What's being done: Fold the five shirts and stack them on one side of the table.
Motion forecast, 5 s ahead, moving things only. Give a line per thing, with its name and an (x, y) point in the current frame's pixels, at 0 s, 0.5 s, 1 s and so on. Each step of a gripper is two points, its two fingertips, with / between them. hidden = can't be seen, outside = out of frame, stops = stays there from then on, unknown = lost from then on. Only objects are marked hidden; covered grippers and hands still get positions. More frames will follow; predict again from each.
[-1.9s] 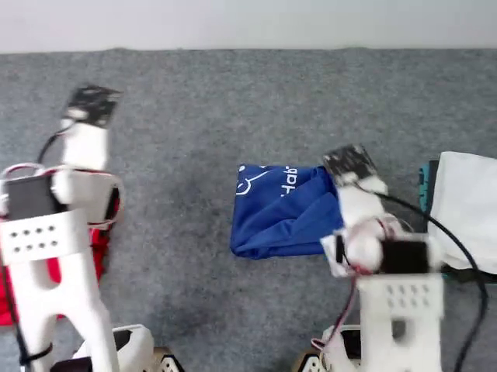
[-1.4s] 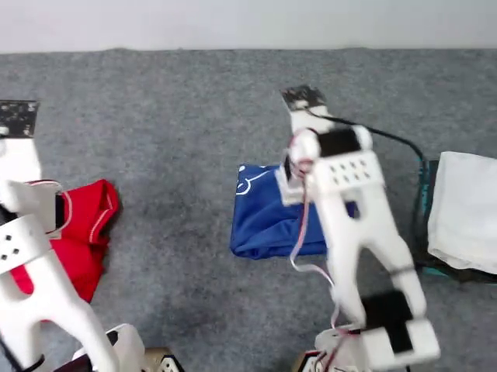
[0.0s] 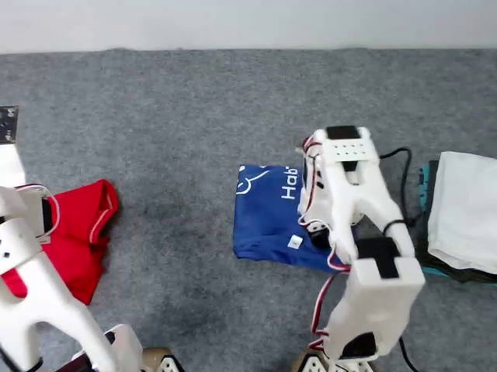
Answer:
left gripper: (37, 231)/(23, 232) (37, 231)/(23, 232) (37, 231)/(23, 232) (37, 231)/(23, 232) (39, 232)/(25, 233) (40, 233)/(26, 234) (44, 232)/(30, 232) (49, 229)/(35, 229) (55, 227)/(41, 227) (58, 225)/(44, 225) (60, 225)/(46, 224)
right gripper: (325, 248)/(340, 245) (273, 248)/(289, 239) (243, 245)/(258, 235) (279, 215)/(296, 208) (311, 196)/(328, 191) (321, 187)/(338, 184) (328, 180)/(344, 178) (334, 175)/(349, 174) (339, 169)/(354, 169) (343, 177)/(358, 177) (346, 193)/(361, 193)

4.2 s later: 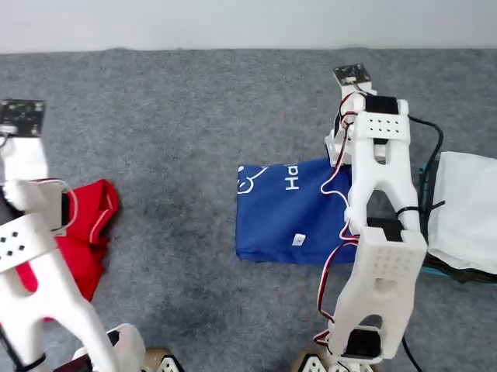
blue printed shirt: (300, 212) (299, 212) (299, 213) (299, 213) (299, 213) (299, 213) (305, 209) (314, 202) (321, 194) (323, 186) (324, 184)
right gripper: (342, 167)/(356, 167) (344, 183)/(359, 184) (347, 199)/(362, 200) (349, 215)/(365, 216) (326, 198)/(345, 196) (321, 210)/(341, 209) (328, 202)/(343, 197) (341, 188)/(348, 178) (348, 177)/(355, 166) (346, 170)/(365, 165) (330, 177)/(359, 181)

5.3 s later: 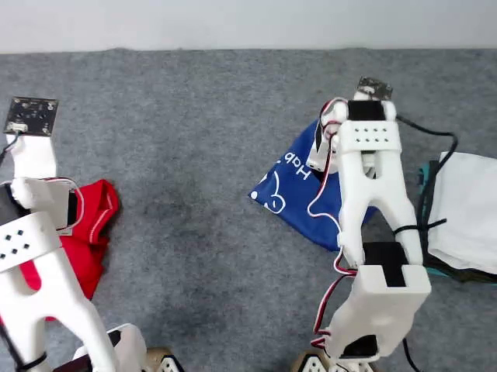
blue printed shirt: (324, 184) (324, 184) (350, 179) (375, 174) (419, 170) (472, 170) (483, 181) (485, 191) (485, 194) (483, 196) (481, 198)
right gripper: (319, 180)/(351, 188) (315, 191)/(339, 202) (347, 186)/(364, 193) (379, 181)/(390, 185) (426, 180)/(433, 182) outside outside outside outside outside (484, 203)/(495, 208)

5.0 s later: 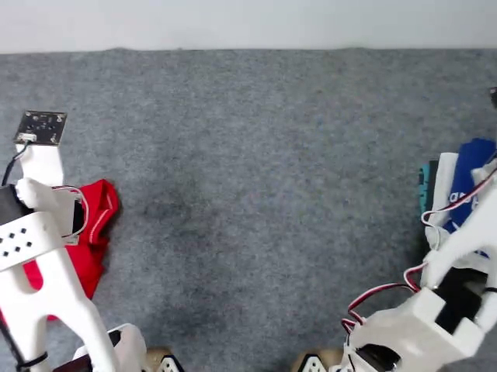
red shirt: (48, 254) (48, 254) (48, 254) (48, 254) (50, 250) (95, 223) (167, 195) (178, 204) (182, 211) (186, 218) (186, 218)
left gripper: (71, 232)/(57, 230) (80, 244)/(56, 240) (90, 257)/(54, 250) (98, 269)/(64, 257) (85, 234)/(65, 227) (111, 177)/(105, 175) (194, 157)/(187, 152) (202, 177)/(192, 170) (155, 202)/(137, 193) (108, 227)/(82, 215) (82, 234)/(59, 228)
right gripper: (484, 203)/(495, 208) (455, 227)/(472, 230) (427, 251)/(449, 253) (405, 279)/(430, 276) (401, 283)/(421, 280) (403, 281)/(416, 279) (401, 287)/(412, 285) (401, 287)/(412, 285) (401, 287)/(412, 285) (401, 287)/(412, 285) (371, 281)/(382, 278)

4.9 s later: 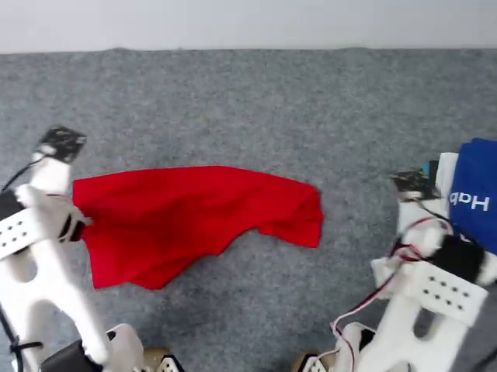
red shirt: (186, 218) (186, 218) (186, 218) (186, 218) (186, 218) (186, 218) (186, 218) (187, 218) (191, 215) (200, 212) (208, 217)
left gripper: (82, 234)/(59, 228) outside outside outside outside outside outside outside outside (31, 293)/(6, 291) (37, 292)/(11, 289)
right gripper: (391, 284)/(401, 282) (294, 270)/(303, 260) (181, 251)/(190, 236) (139, 275)/(146, 256) (115, 291)/(120, 269) (108, 297)/(111, 279) (110, 293)/(112, 285) (116, 282)/(118, 276) (132, 253)/(135, 247) (176, 217)/(180, 211) (207, 215)/(211, 210)

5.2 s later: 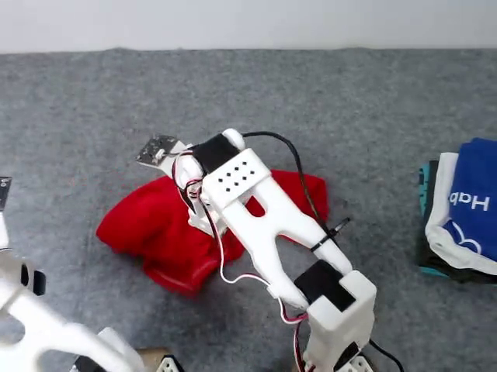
red shirt: (211, 221) (212, 224) (212, 225) (212, 225) (212, 225) (213, 224) (233, 223) (256, 222) stops
left gripper: (41, 291)/(14, 288) (41, 291)/(14, 288) (47, 294)/(14, 289) (51, 296)/(14, 290) (51, 296)/(14, 290) (58, 290)/(23, 285) (111, 259)/(80, 249) (175, 222)/(149, 206) (189, 219)/(169, 197) (190, 217)/(181, 198) (169, 202)/(165, 196)
right gripper: (212, 223)/(217, 217) (201, 255)/(211, 242) (200, 282)/(212, 266) (212, 283)/(223, 268) (227, 270)/(233, 261) (266, 218)/(271, 212) (326, 198)/(331, 193) (390, 190)/(394, 185) stops

